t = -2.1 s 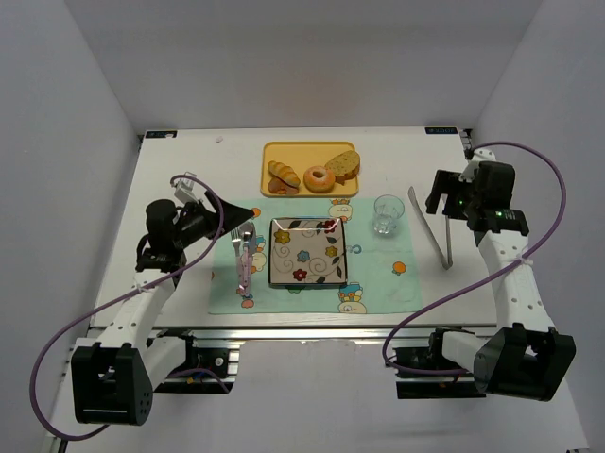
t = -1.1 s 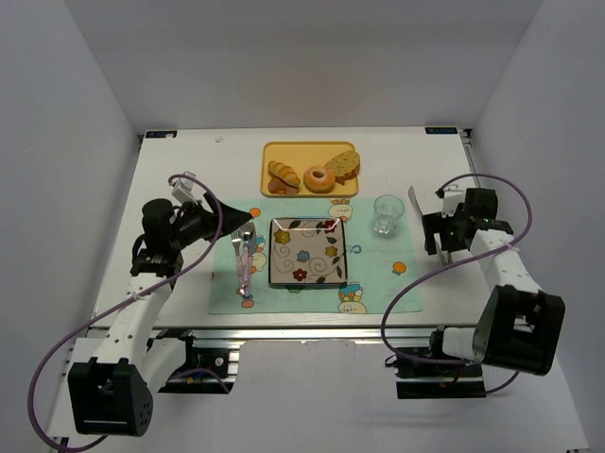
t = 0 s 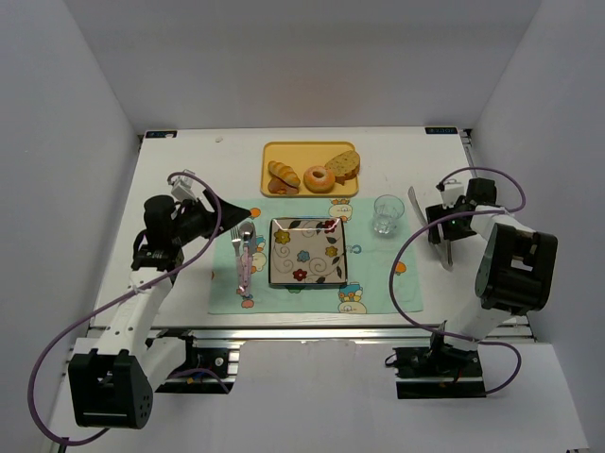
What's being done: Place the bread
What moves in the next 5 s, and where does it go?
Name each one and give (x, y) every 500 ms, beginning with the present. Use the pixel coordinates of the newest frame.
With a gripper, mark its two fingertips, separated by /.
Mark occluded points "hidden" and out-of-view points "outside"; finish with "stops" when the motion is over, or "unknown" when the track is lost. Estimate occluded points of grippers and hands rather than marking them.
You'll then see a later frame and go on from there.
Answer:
metal tongs: (436, 226) (436, 226) (436, 226) (434, 226) (432, 224) (437, 205) (443, 163) (440, 160) (415, 165) (372, 167) (352, 176)
robot's right gripper: (430, 239)/(453, 234) (431, 240)/(451, 235) (430, 242)/(451, 237) (429, 246)/(449, 240) (433, 245)/(442, 243) (439, 227)/(444, 227) (444, 185)/(449, 184) (438, 180)/(448, 180) (432, 178)/(440, 177) (371, 187)/(378, 182) (360, 189)/(367, 186)

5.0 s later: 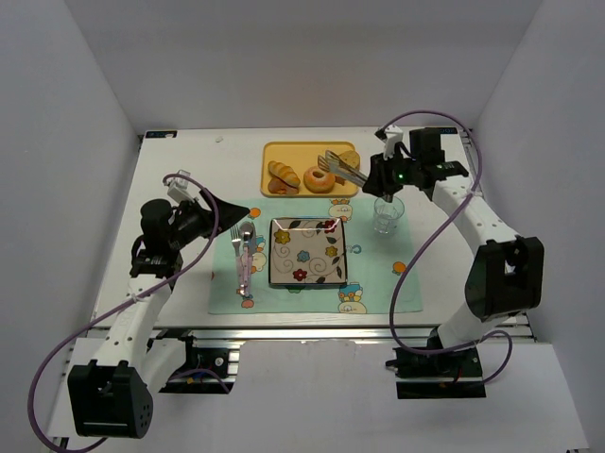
metal tongs: (354, 176) (325, 178) (320, 175) (316, 179) (316, 180) (316, 181) (315, 180) (318, 186) (331, 216) (346, 244) (345, 250)
striped bread roll: (284, 174) (284, 174) (284, 174) (284, 174) (284, 174) (284, 174) (283, 172) (282, 175) (291, 202) (306, 231) (308, 236)
robot's right gripper: (362, 189)/(369, 186) (333, 191)/(340, 187) (328, 187)/(336, 182) (325, 192)/(334, 187) (326, 193)/(335, 187) (328, 193)/(334, 189) (326, 193)/(331, 189) (326, 181)/(331, 178) (353, 239)/(357, 234) (361, 257)/(366, 252) (362, 266)/(370, 257)

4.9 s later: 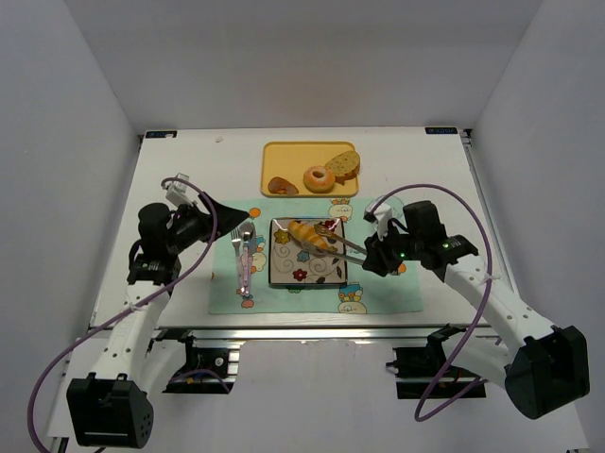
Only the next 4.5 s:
metal tongs: (346, 250) (338, 245) (329, 217) (319, 194) (324, 182) (381, 163) (429, 204) (432, 224) (430, 230) (430, 230)
robot's right gripper: (363, 266)/(370, 256) (358, 260)/(365, 250) (346, 234)/(353, 227) (329, 201)/(337, 196) (329, 199)/(338, 193) (399, 170)/(409, 169) (432, 220)/(443, 220) (431, 246)/(444, 245) (428, 242)/(453, 241) (456, 173)/(484, 176)

